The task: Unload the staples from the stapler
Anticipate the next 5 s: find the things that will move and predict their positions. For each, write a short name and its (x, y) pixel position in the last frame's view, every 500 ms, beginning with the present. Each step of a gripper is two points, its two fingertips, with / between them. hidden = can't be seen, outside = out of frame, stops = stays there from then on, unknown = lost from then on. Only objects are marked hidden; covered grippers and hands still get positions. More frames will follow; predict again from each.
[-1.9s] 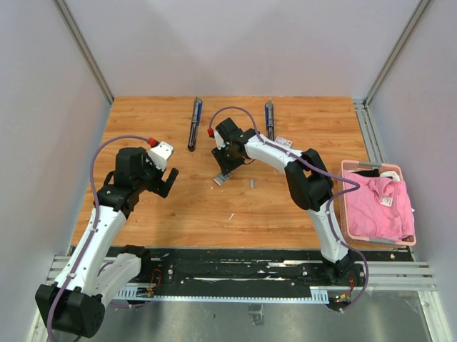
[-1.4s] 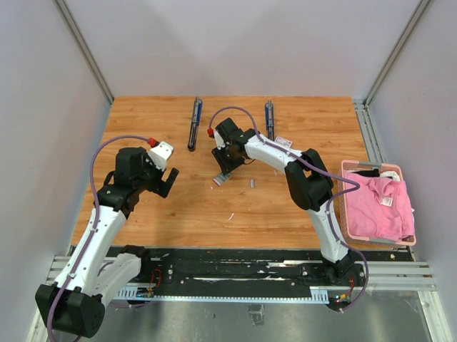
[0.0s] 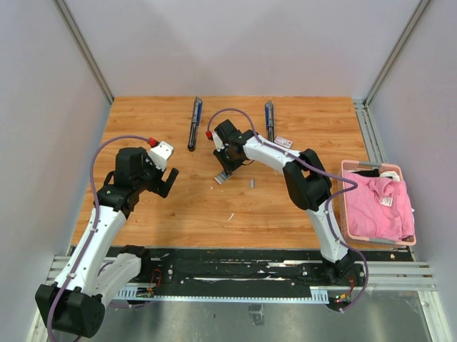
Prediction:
robot's right gripper: (227, 174)/(229, 172) (226, 174)/(230, 171) (226, 172)/(232, 166) (243, 165)/(254, 153) (256, 181)/(268, 170) (254, 183)/(265, 174) (254, 182)/(265, 173) (254, 182)/(265, 173) (254, 179)/(265, 170) (245, 172)/(256, 166) (244, 179)/(253, 177)

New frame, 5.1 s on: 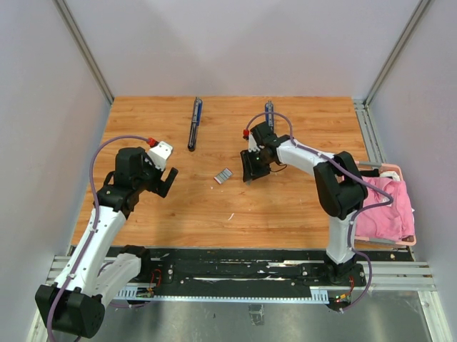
small silver staple strip: (249, 181) (249, 181) (249, 181) (251, 181) hidden hidden hidden hidden hidden (257, 175) (258, 175)
robot's right gripper: (244, 180)/(252, 178) (246, 182)/(251, 181) (247, 182)/(252, 181) (251, 182)/(254, 181) (254, 182)/(258, 180) (257, 181)/(259, 180) (258, 178)/(260, 178) (256, 178)/(259, 178) stops

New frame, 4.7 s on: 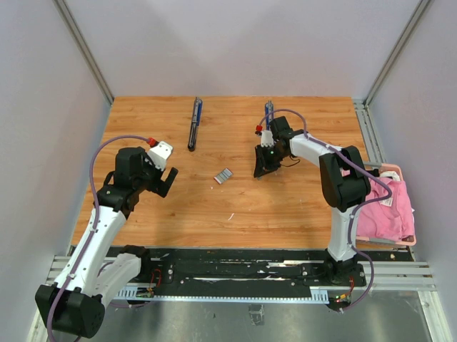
robot's right gripper: (255, 176)/(257, 175) (255, 176)/(258, 175) (257, 175)/(261, 174) (259, 174)/(263, 174) (259, 174)/(263, 174) (263, 172)/(267, 172) (265, 170)/(270, 170) (259, 174)/(266, 172) (262, 177)/(268, 174) stops

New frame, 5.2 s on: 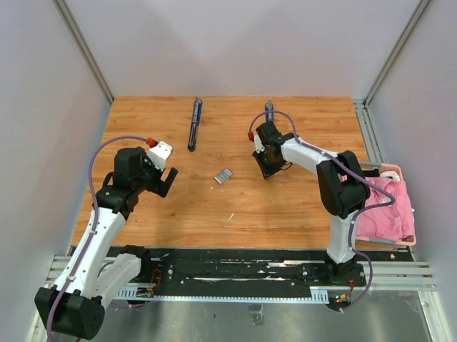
robot's right gripper: (265, 177)/(267, 176) (263, 174)/(266, 173) (263, 175)/(265, 174) (263, 174)/(265, 173) (257, 172)/(258, 172) (248, 179)/(249, 179) (243, 182)/(244, 182) (243, 182)/(244, 183) (243, 182)/(245, 184) (246, 179)/(252, 180) (241, 183)/(248, 181)

